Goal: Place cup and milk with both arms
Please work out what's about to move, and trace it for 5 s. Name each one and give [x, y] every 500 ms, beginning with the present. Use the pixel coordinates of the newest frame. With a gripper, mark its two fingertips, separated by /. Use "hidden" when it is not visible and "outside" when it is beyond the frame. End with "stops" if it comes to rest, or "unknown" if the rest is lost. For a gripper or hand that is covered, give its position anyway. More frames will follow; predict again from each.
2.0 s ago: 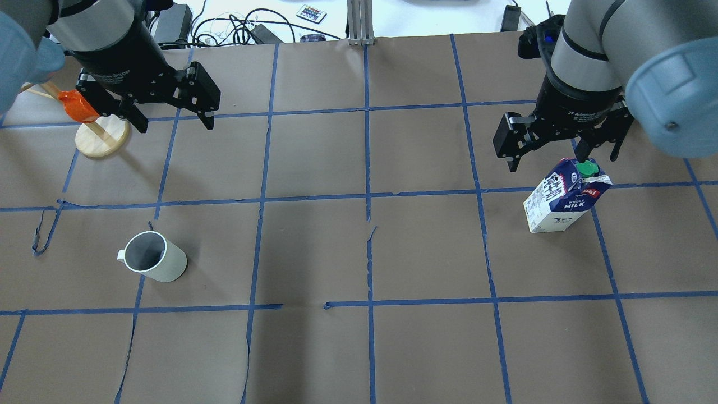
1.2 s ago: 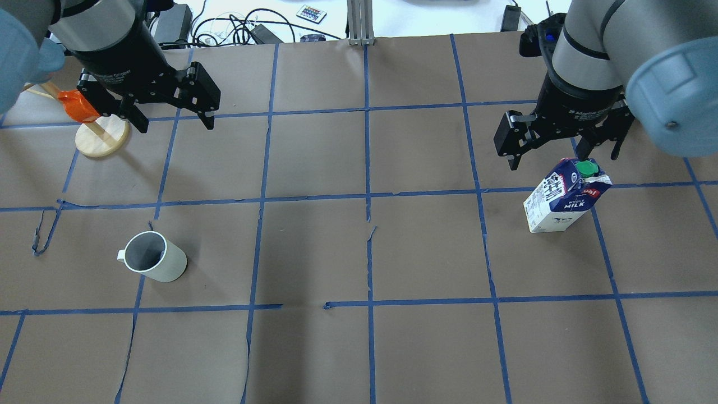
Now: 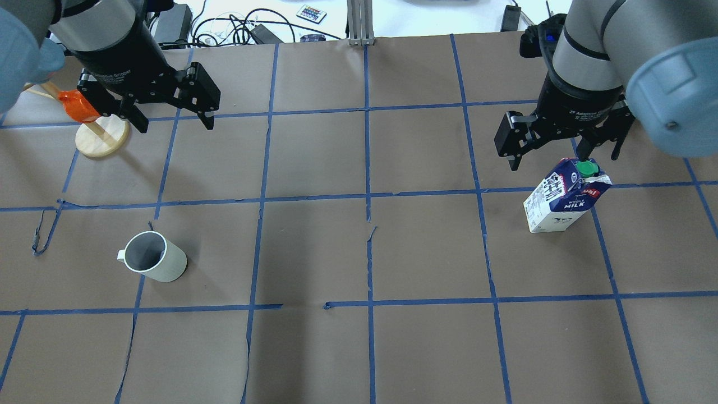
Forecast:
white mug: [154, 257] [154, 257] [154, 257] [154, 257] [154, 257] [154, 257] [152, 257] [147, 257] [188, 251] [241, 244] [294, 236]
robot's left gripper: [148, 128]/[209, 125] [147, 127]/[207, 126] [150, 130]/[209, 130] [142, 143]/[201, 141] [135, 170]/[191, 168] [133, 229]/[182, 224] [150, 245]/[193, 244] [158, 255]/[170, 255] [169, 240]/[172, 239] [231, 211]/[233, 211] [311, 220]/[313, 219]
robot's right gripper: [515, 164]/[577, 157] [515, 164]/[577, 157] [515, 162]/[577, 154] [515, 161]/[577, 153] [516, 161]/[578, 154] [516, 161]/[579, 154] [518, 161]/[581, 153] [518, 159]/[581, 152] [533, 146]/[595, 141] [550, 135]/[610, 134] [543, 160]/[599, 157]

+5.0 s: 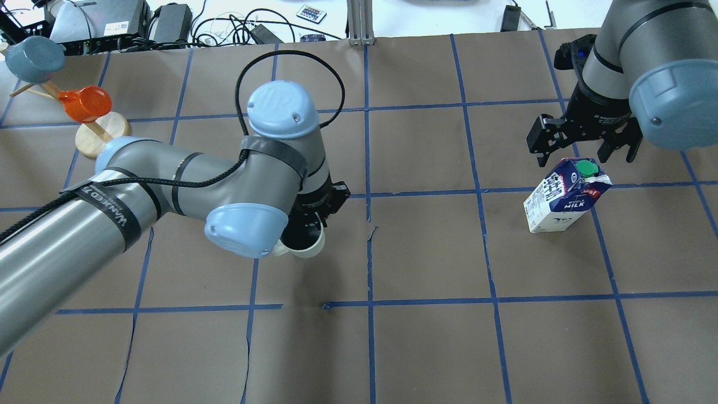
white mug: [300, 236] [353, 251] [367, 248] stops
blue and white milk carton: [565, 196] [565, 196] [565, 196] [565, 196] [565, 196] [565, 196] [566, 196] [566, 196] [563, 192] [539, 181] [493, 183]
robot's left gripper: [318, 223]/[321, 222] [375, 244]/[377, 243] [383, 238]/[392, 231] [356, 193]/[390, 170] [277, 143]/[325, 128] [175, 144]/[232, 137] [150, 143]/[209, 135] [152, 141]/[209, 132] stops
robot's right gripper: [543, 161]/[599, 158] [552, 169]/[607, 165] [562, 150]/[617, 143] [559, 161]/[611, 154] [560, 168]/[611, 160] [563, 173]/[611, 164] [565, 172]/[606, 165] [569, 170]/[597, 165] [568, 166]/[588, 163] [549, 149]/[569, 148] [480, 153]/[501, 154]

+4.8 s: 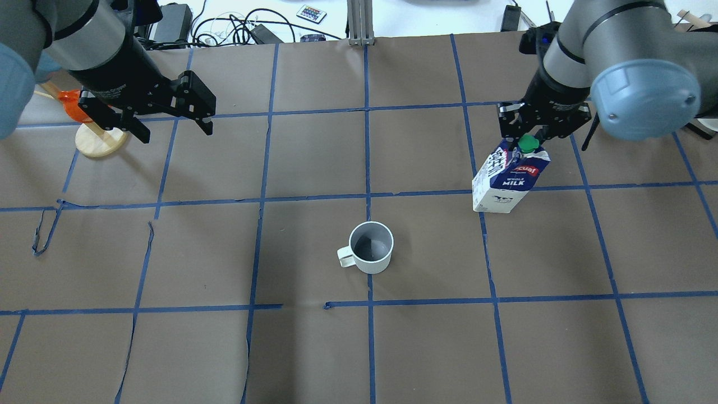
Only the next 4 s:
blue and white milk carton: [508, 176] [477, 191] [446, 205] [418, 218] [417, 222] stops
robot's right gripper: [514, 146]/[535, 146] [453, 165]/[474, 165] [423, 182]/[443, 182] [413, 191]/[433, 190] [408, 192]/[435, 190] [404, 171]/[455, 169] [446, 126]/[501, 129] [487, 123]/[547, 124] [494, 131]/[555, 132]

